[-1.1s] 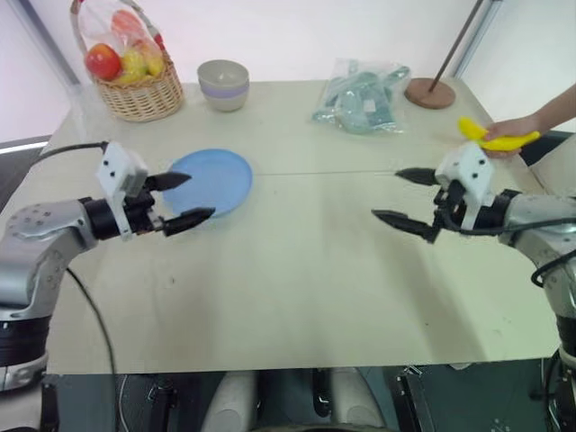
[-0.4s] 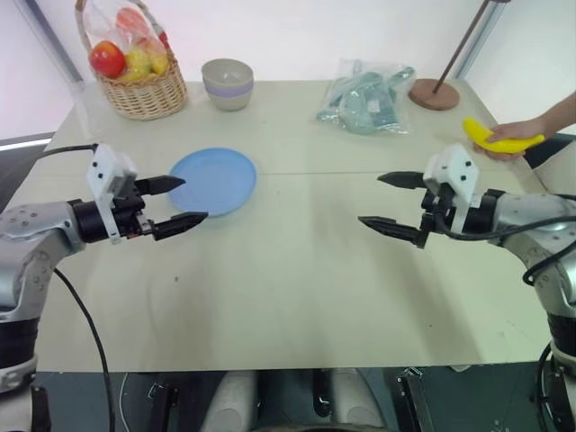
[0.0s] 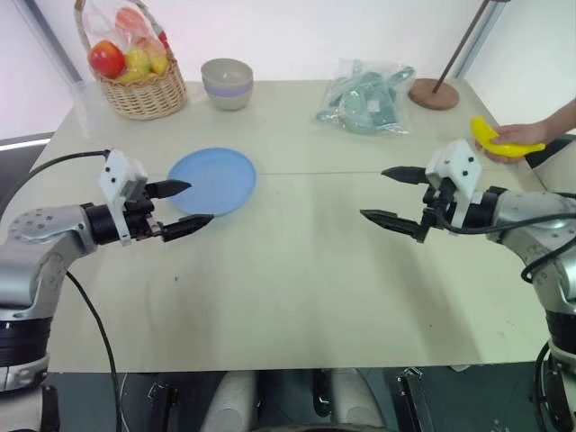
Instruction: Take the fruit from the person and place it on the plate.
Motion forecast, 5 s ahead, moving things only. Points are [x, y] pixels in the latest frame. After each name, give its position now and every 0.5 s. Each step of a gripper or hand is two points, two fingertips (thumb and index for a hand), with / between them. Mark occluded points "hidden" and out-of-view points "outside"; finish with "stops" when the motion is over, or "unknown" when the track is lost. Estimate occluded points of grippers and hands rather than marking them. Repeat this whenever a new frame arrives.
yellow banana: [503, 143] [467, 116] [284, 51] [265, 66] [274, 65] [264, 61] [257, 67] [250, 71] [226, 81] [184, 134] [208, 157]
left gripper: [192, 185]/[214, 216] [195, 183]/[219, 213] [197, 184]/[220, 213] [192, 162]/[220, 191] [218, 111]/[246, 147] [249, 84]/[275, 115] [261, 81]/[281, 104] [265, 79]/[277, 92] [240, 85]/[251, 98] [190, 137]/[201, 147] [213, 158]/[225, 168]
right gripper: [381, 173]/[359, 212] [381, 167]/[358, 206] [378, 166]/[355, 203] [352, 105]/[317, 131] [376, 140]/[347, 176] [386, 118]/[353, 159] [388, 114]/[353, 156] [388, 113]/[352, 154] [375, 116]/[341, 157] [343, 120]/[313, 163] [340, 121]/[311, 162]
person's hand: [491, 141]/[478, 146] [464, 109]/[449, 120] [292, 41]/[262, 46] [284, 46]/[256, 38] [290, 47]/[264, 38] [280, 45]/[255, 31] [274, 54]/[248, 37] [297, 58]/[274, 43] [428, 67]/[414, 71] [530, 163]/[515, 158] [518, 164]/[506, 158]

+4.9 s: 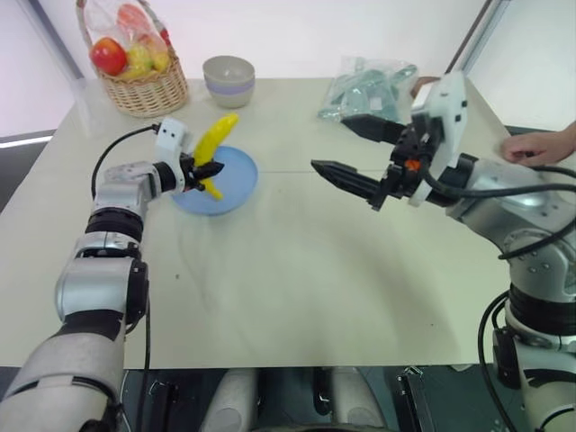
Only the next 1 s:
yellow banana: [209, 153] [206, 174] [204, 180]
left gripper: [214, 155]/[225, 165] [208, 171]/[223, 181] [186, 140]/[212, 151]

